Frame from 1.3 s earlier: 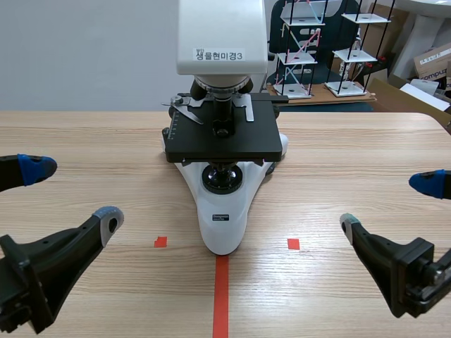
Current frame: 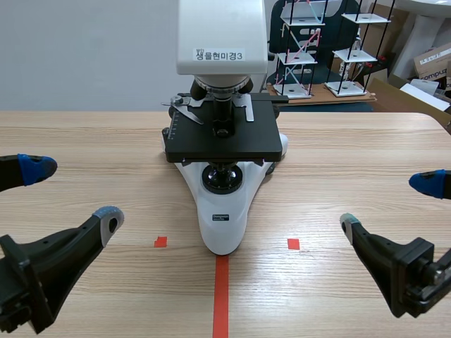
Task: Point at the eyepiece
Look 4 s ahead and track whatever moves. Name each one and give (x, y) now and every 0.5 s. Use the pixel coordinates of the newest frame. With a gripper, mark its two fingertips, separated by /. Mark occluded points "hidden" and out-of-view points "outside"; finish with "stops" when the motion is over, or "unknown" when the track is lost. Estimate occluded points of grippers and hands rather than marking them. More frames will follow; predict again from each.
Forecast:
right gripper: (410, 182)/(345, 218) (402, 128)/(359, 148) (395, 74)/(373, 77) outside outside outside outside outside outside

